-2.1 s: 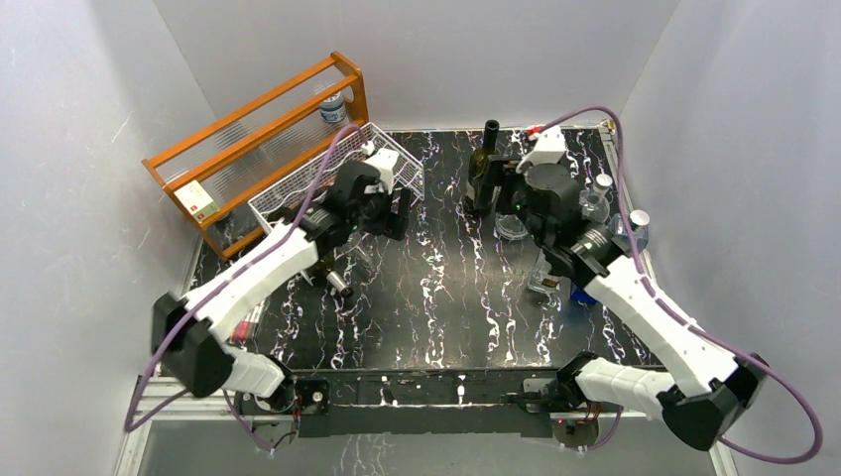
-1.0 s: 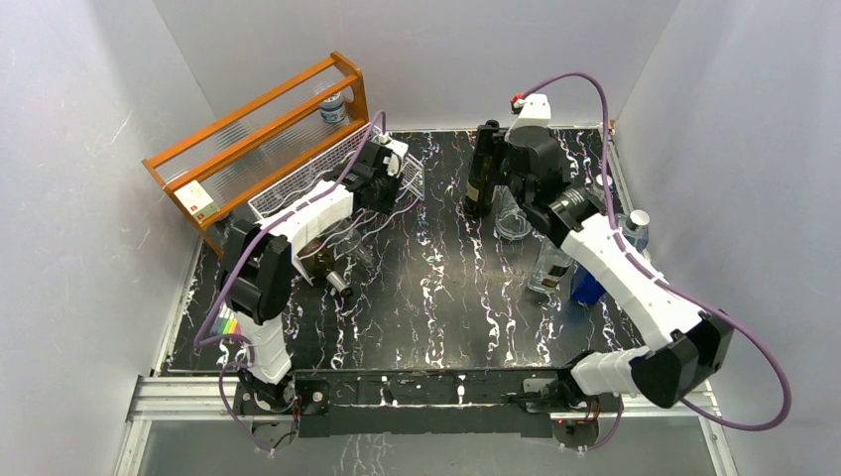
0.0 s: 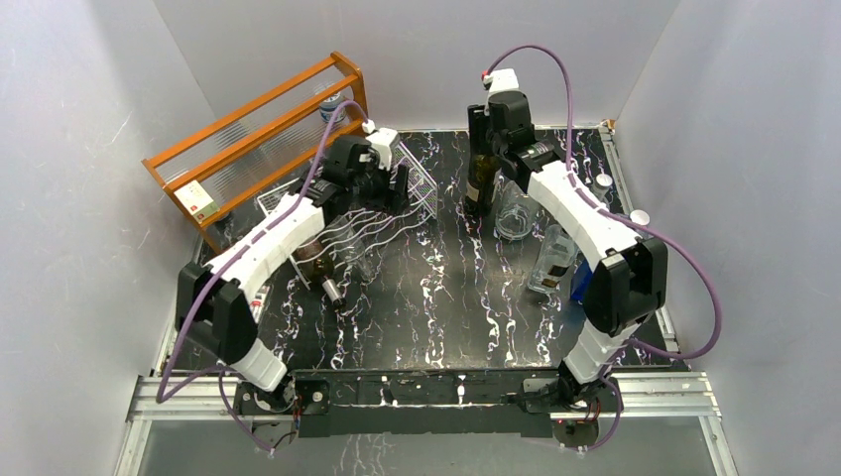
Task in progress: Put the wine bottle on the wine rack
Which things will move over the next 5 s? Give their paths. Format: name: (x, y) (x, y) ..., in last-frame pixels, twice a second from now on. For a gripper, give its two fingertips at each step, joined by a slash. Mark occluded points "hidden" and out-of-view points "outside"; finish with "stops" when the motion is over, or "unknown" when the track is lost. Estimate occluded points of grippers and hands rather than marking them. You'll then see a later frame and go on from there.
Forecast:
dark green wine bottle: (481, 175) (480, 180) (475, 210) (468, 251) (446, 268) (433, 272) (424, 271) (423, 265) (416, 253) (408, 240) (407, 234)
robot's left gripper: (383, 196)/(408, 204) (374, 186)/(404, 193) (384, 200)/(413, 208) (407, 236)/(430, 253) (414, 261)/(429, 282) (430, 273)/(434, 289) (431, 278)/(429, 299) (431, 278)/(429, 298) (410, 251)/(419, 280) (383, 224)/(396, 260) (378, 205)/(385, 238)
robot's right gripper: (477, 137)/(501, 134) (479, 139)/(492, 137) (484, 174)/(497, 172) (478, 213)/(489, 210) (458, 223)/(465, 217) (449, 217)/(453, 212) (447, 210)/(451, 205) (447, 207)/(450, 202) (452, 216)/(462, 195) (454, 199)/(471, 176) (457, 218)/(476, 192)

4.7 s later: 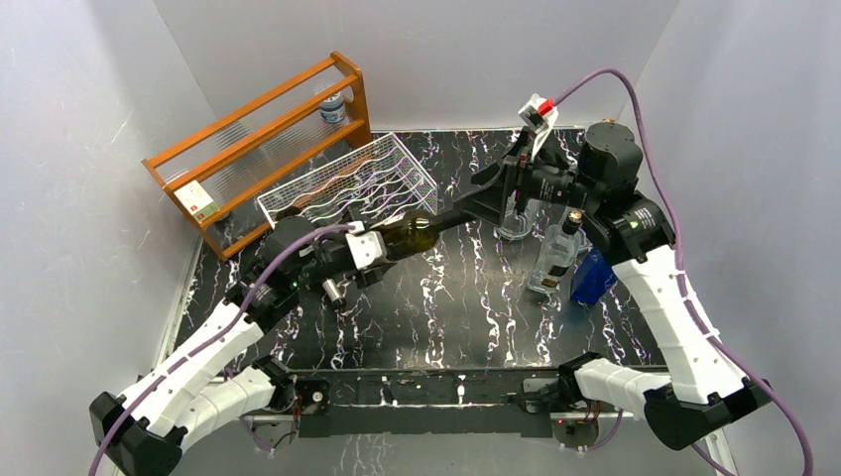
dark green wine bottle: (405, 237) (408, 233) (407, 234) (407, 237) (409, 239) (411, 237) (420, 239) (428, 249) (421, 251) (412, 249) (400, 240)
robot's left gripper: (383, 225)/(396, 260) (378, 205)/(385, 238) (387, 205)/(387, 236) (390, 206)/(388, 235) (391, 206)/(389, 236) (393, 209)/(392, 243) (383, 209)/(390, 252) (350, 209)/(386, 235) (348, 202)/(386, 222) (347, 199)/(386, 218) (349, 197)/(388, 215)
robot's right gripper: (454, 200)/(471, 177) (457, 217)/(476, 191) (437, 260)/(457, 235) (434, 274)/(449, 255) (436, 273)/(443, 262) (440, 274)/(448, 264) (453, 265)/(462, 257) (462, 289)/(472, 281) (452, 296)/(461, 290) (441, 294)/(450, 289) (433, 294)/(443, 289)

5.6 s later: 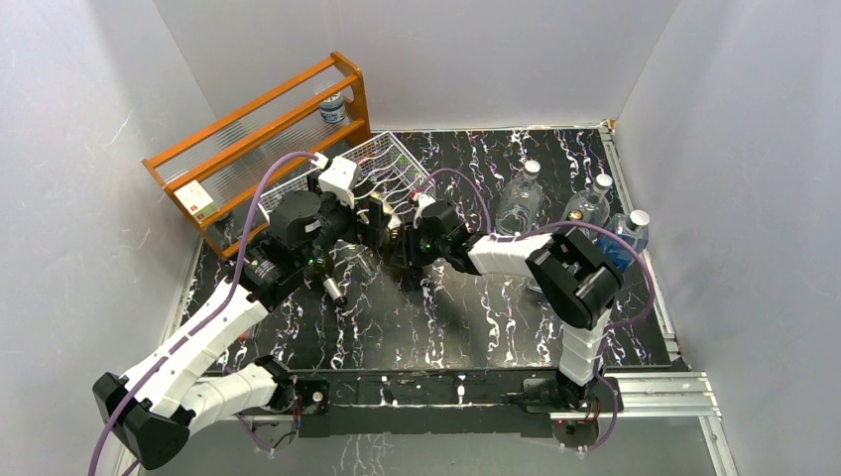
dark green wine bottle: (386, 230) (378, 219) stops
clear square bottle with black cap: (555, 258) (555, 258) (555, 258) (555, 258) (555, 258) (555, 258) (555, 258) (555, 258) (546, 256) (513, 263) (471, 279)
robot's left gripper: (351, 197)/(390, 214) (350, 198)/(390, 215) (349, 198)/(389, 215) (344, 197)/(384, 214) (333, 197)/(374, 214) (340, 209)/(379, 225) (344, 211)/(382, 227) (347, 212)/(385, 228) (350, 213)/(388, 230) (372, 231)/(404, 249) (407, 259)/(430, 279)
robot's right gripper: (392, 259)/(401, 257) (381, 252)/(390, 250) (374, 249)/(393, 245) (376, 234)/(403, 229) (416, 211)/(449, 205) (497, 191)/(540, 190) (551, 185)/(595, 194) (560, 213)/(582, 219) (552, 215)/(566, 216) (490, 225)/(502, 222) (471, 234)/(481, 231)

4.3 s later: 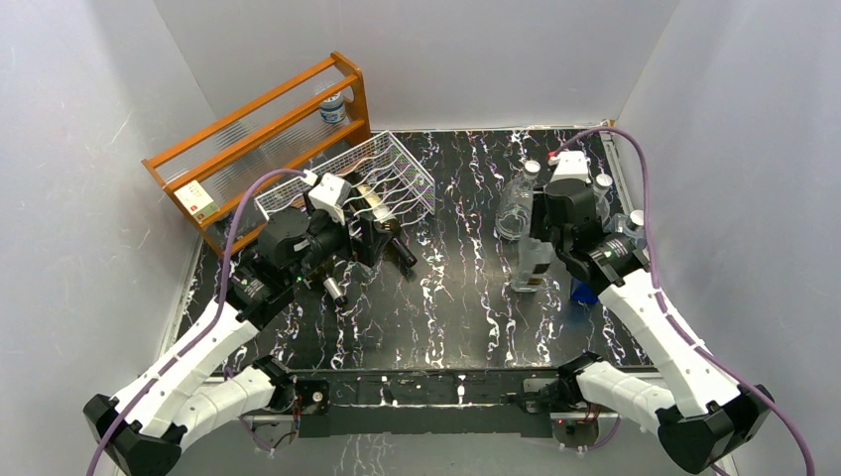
clear square bottle with black cap: (536, 254) (481, 275) (459, 285) (450, 285) (447, 280) (449, 270) (449, 260) (447, 252) (455, 256) (452, 261) (449, 267)
robot's left gripper: (354, 215)/(390, 232) (384, 243)/(412, 261) (410, 257)/(432, 280) (432, 265)/(449, 295) (439, 268)/(456, 295) (436, 273)/(451, 301) (437, 265)/(448, 291) (424, 241)/(433, 269) (417, 233)/(420, 260) (416, 237)/(417, 264) (418, 241)/(418, 267)
robot's right gripper: (535, 216)/(549, 215) (483, 230)/(494, 226) (467, 234)/(477, 231) (463, 231)/(473, 230) (465, 227)/(474, 225) (465, 222)/(475, 220) (466, 215)/(475, 213) (470, 215)/(498, 206) (465, 229)/(493, 214) (450, 268)/(469, 255) (441, 282)/(458, 269)

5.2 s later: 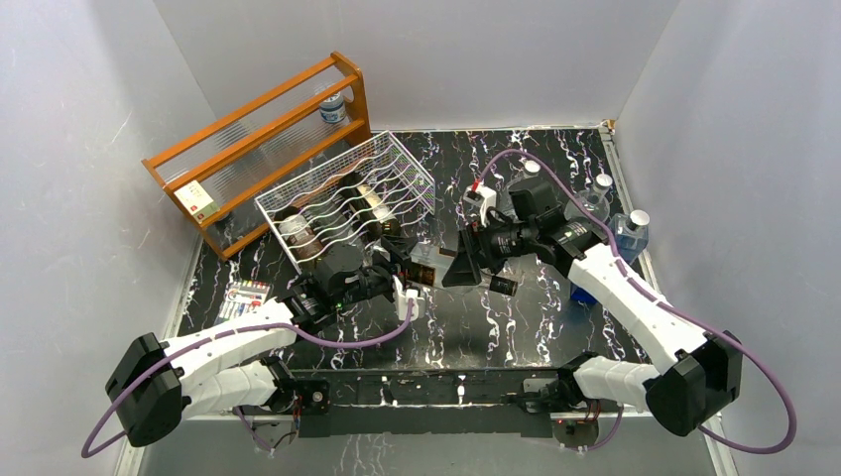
clear square bottle with black cap: (448, 268) (453, 263) (459, 256) (466, 259) (465, 264) (451, 253) (440, 245) (436, 239) (427, 233) (411, 219) (399, 207)
robot's left gripper: (418, 241)/(418, 267) (417, 245)/(417, 272) (415, 231)/(419, 271) (397, 223)/(411, 266) (373, 226)/(406, 257) (367, 236)/(403, 256) (369, 222)/(408, 241) (362, 226)/(401, 243) stops
robot's right gripper: (442, 281)/(459, 269) (442, 288)/(455, 275) (443, 283)/(459, 270) (460, 271)/(483, 260) (473, 285)/(499, 277) (459, 276)/(483, 270) (448, 265)/(471, 259) (438, 258)/(460, 254) (432, 251)/(454, 246) (420, 238)/(442, 233) (404, 217)/(425, 213)

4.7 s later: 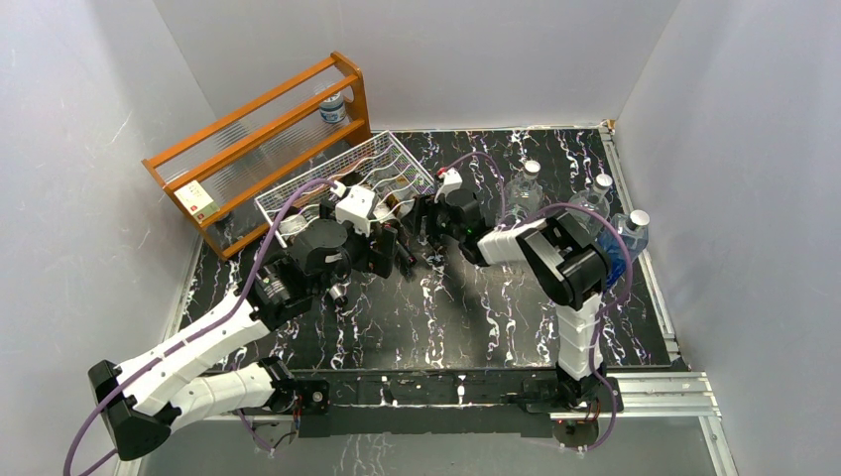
robot's left gripper: (357, 226)/(397, 244) (351, 226)/(392, 243) (351, 229)/(391, 245) (350, 230)/(390, 246) (346, 229)/(387, 246) (345, 230)/(386, 247) (343, 230)/(384, 246) (342, 231)/(383, 247) (334, 243)/(375, 257) (345, 251)/(383, 269) (353, 245)/(391, 264)
robot's right gripper: (404, 217)/(425, 213) (398, 210)/(418, 206) (397, 208)/(421, 206) (403, 205)/(430, 203) (419, 218)/(444, 211) (435, 240)/(444, 236) (429, 229)/(437, 226) (432, 215)/(457, 208) (501, 182)/(538, 183) (566, 176)/(613, 186) (623, 188)/(669, 207)

